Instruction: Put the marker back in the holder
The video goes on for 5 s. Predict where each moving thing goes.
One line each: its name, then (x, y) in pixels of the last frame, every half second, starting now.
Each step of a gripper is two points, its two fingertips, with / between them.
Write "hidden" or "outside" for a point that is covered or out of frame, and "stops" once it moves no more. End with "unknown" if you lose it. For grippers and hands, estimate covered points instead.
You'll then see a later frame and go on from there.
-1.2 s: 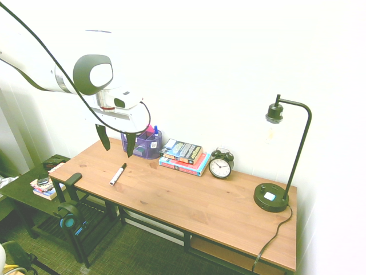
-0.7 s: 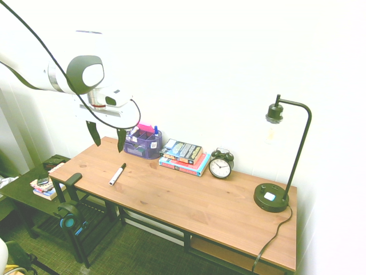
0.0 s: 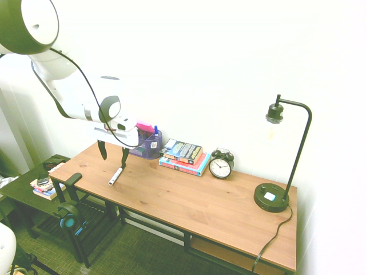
white marker with black cap: (118, 174) (118, 174) (118, 174) (118, 174) (118, 174) (120, 167) (133, 148) (154, 128) (154, 124) (155, 129) (156, 136)
gripper: (123, 163)/(107, 157) (125, 171)/(110, 166) (126, 173)/(111, 168) (126, 171)/(113, 167) (123, 169)/(119, 167) (124, 164)/(123, 163) (137, 136)/(136, 135) (161, 116)/(159, 116) (156, 122)/(155, 121) (158, 122)/(157, 121) (159, 125)/(157, 123)

